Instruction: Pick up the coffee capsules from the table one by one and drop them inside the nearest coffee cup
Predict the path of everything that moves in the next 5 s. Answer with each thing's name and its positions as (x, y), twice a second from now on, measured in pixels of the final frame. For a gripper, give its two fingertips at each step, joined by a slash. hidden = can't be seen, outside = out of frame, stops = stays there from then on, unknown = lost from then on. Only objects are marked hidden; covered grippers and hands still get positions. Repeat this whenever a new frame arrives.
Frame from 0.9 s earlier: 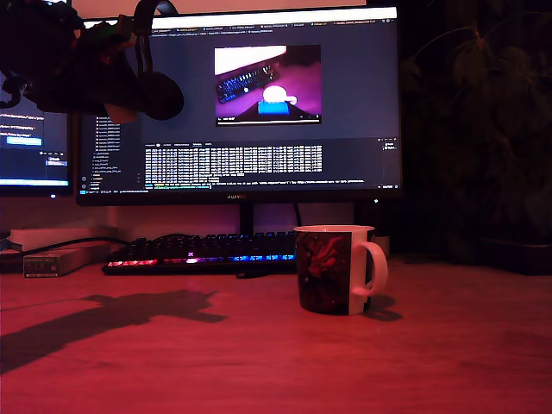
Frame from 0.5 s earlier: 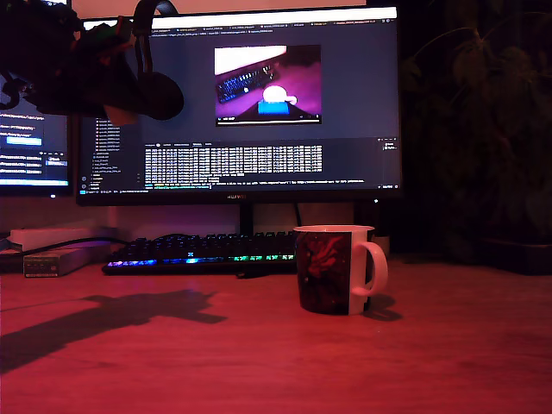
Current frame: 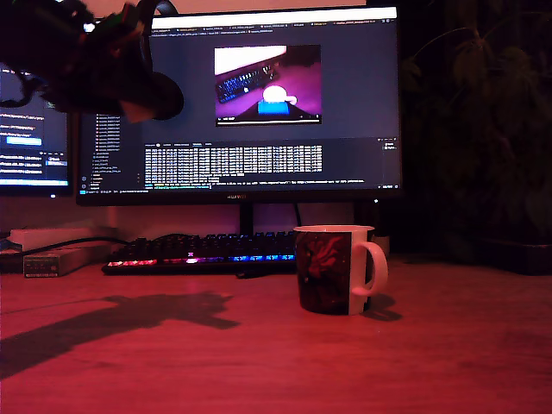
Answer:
coffee capsule: (136, 110) (180, 101) (198, 104) (235, 129) (273, 148) (311, 167) (321, 201) (321, 203) hidden hidden hidden
gripper: (159, 112)/(175, 106) (200, 104)/(216, 96) (212, 102)/(227, 93) (257, 130)/(273, 122) (289, 146)/(304, 138) (329, 179)/(345, 173) (335, 219)/(352, 214) (336, 219)/(352, 213) (330, 220)/(353, 214) (319, 222)/(358, 213) (340, 206)/(347, 204)

